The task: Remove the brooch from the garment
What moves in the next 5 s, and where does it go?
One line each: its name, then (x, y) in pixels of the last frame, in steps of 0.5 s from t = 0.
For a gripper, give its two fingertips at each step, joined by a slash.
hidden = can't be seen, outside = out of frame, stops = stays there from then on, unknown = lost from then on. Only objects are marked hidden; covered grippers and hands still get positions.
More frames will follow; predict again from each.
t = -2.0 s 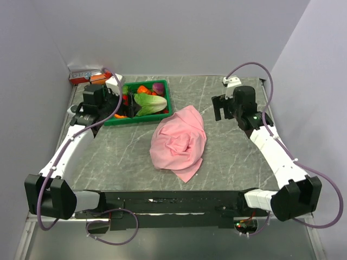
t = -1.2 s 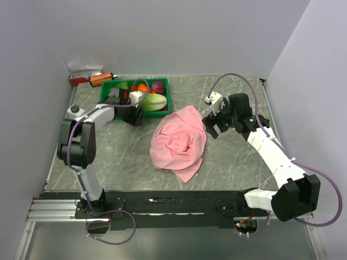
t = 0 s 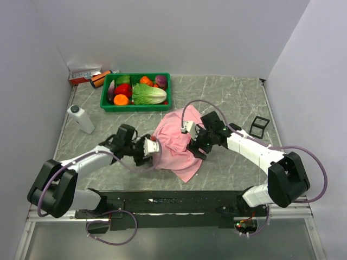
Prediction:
pink T-shirt: (179, 142) (179, 141) (176, 138) (173, 136) (164, 125) (160, 138) (161, 151) (161, 150) (161, 150) (161, 149) (159, 146)
robot's left gripper: (150, 147)/(152, 160) (159, 139)/(159, 139) (155, 107)/(155, 107) (151, 105)/(151, 105) (139, 102)/(139, 102) (124, 105)/(132, 110) (123, 106)/(134, 115) (151, 123)/(158, 131) (168, 120)/(173, 128) (174, 119)/(174, 119) (142, 104)/(142, 104)
robot's right gripper: (195, 156)/(200, 144) (201, 162)/(204, 149) (197, 168)/(194, 155) (184, 168)/(180, 159) (182, 130)/(182, 130) (168, 90)/(168, 90) (159, 118)/(159, 118) (166, 116)/(166, 116) (168, 117)/(168, 117) (170, 115)/(170, 115) (177, 112)/(182, 112)

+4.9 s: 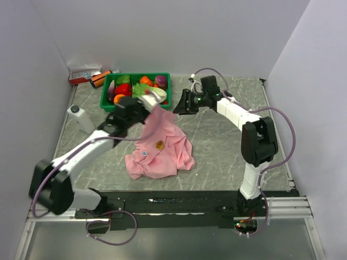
pink T-shirt: (160, 147) (158, 141) (157, 136) (156, 131) (154, 93) (150, 107) (160, 97) (164, 88) (162, 110) (163, 145) (169, 151)
round gold brooch: (160, 145) (154, 141) (149, 138) (143, 134) (124, 87) hidden (123, 91) (124, 88) (123, 111) (128, 131) (142, 132)
robot's left gripper: (150, 108)/(150, 108) (127, 119)/(127, 119) (124, 118)/(124, 118) (109, 100)/(109, 100) (85, 37)/(85, 37) (92, 78)/(92, 78) (76, 32)/(76, 32) (56, 16)/(56, 16) (47, 30)/(47, 30) (118, 73)/(118, 73) (127, 91)/(129, 92)
robot's right gripper: (174, 112)/(179, 113) (189, 155)/(190, 143) (193, 167)/(191, 157) (209, 118)/(209, 118) (228, 70)/(228, 70) (218, 107)/(218, 107) (242, 66)/(242, 66) (269, 58)/(269, 58) (274, 84)/(274, 84) (231, 110)/(231, 110) (222, 107)/(222, 107)

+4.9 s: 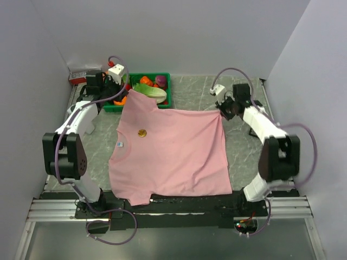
robot's left gripper: (128, 92)/(128, 92) (120, 90)/(128, 94) (132, 123)/(137, 126) (138, 122)/(143, 124) (139, 125)/(144, 125) (141, 128)/(146, 128) (141, 126)/(146, 127) (141, 127)/(145, 127) (143, 129)/(147, 129) (139, 124)/(144, 124) (138, 127)/(143, 127)
robot's right gripper: (222, 114)/(222, 114) (219, 105)/(224, 101) (210, 147)/(211, 143) (211, 148)/(212, 145) (211, 149)/(212, 145) (210, 148)/(211, 145) (210, 148)/(211, 144) stops

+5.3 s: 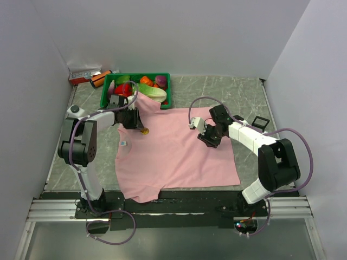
round gold brooch: (145, 131) (146, 131) (148, 131) (149, 131) (148, 134) (148, 148) (150, 157) (151, 157) (151, 157) (149, 155) (146, 150)
robot's left gripper: (140, 128)/(144, 128) (142, 130)/(145, 129) (144, 130)/(145, 129) (147, 130)/(148, 129) (148, 130)/(148, 130) (150, 152)/(150, 153) (140, 145)/(144, 151) (125, 137)/(131, 137) (121, 135)/(126, 134) stops
robot's right gripper: (208, 146)/(209, 143) (208, 146)/(209, 143) (208, 146)/(209, 143) (207, 147)/(209, 143) (206, 147)/(207, 144) (197, 146)/(198, 143) (187, 146)/(188, 143) (163, 154)/(163, 151) (154, 153)/(153, 151) (153, 157)/(153, 156) (150, 150)/(150, 150)

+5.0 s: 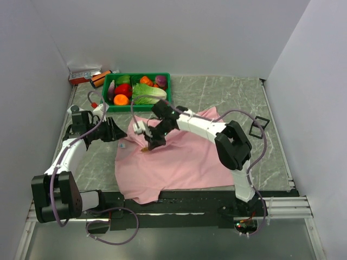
round gold brooch: (145, 149) (153, 154) (154, 156) hidden hidden hidden hidden hidden hidden (149, 148) (149, 148)
robot's left gripper: (122, 135)/(126, 135) (137, 143)/(140, 144) (142, 144)/(145, 149) (152, 150)/(152, 160) (155, 149)/(155, 158) (151, 143)/(152, 149) (150, 147)/(151, 148) stops
robot's right gripper: (150, 150)/(150, 150) (158, 157)/(158, 157) (157, 158)/(157, 158) (159, 156)/(159, 156) (154, 147)/(154, 147) (153, 147)/(153, 147) (153, 147)/(153, 147) (154, 142)/(156, 150) (159, 124)/(159, 134) (155, 110)/(154, 117) (165, 95)/(178, 87)

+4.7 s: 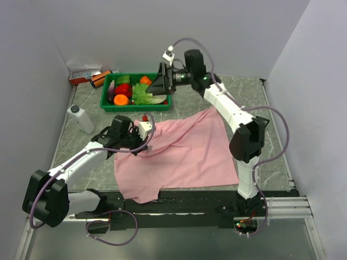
round gold brooch: (149, 148) (150, 147) (152, 143) (153, 143) (154, 143) (157, 143) (157, 144) (157, 144) (158, 146) stops
robot's left gripper: (147, 148)/(147, 148) (148, 147)/(148, 147) (150, 143)/(150, 143) (150, 141)/(150, 141) (151, 143)/(151, 143) (155, 143)/(155, 143) (155, 144)/(155, 144) stops
robot's right gripper: (146, 92)/(152, 95) (168, 112)/(177, 103) (160, 142)/(162, 134) (151, 153)/(151, 151) (164, 146)/(165, 139) (159, 146)/(159, 138) (158, 147)/(158, 141) (158, 147)/(157, 144) (156, 148)/(156, 143) (164, 148)/(164, 136) (162, 149)/(163, 140)

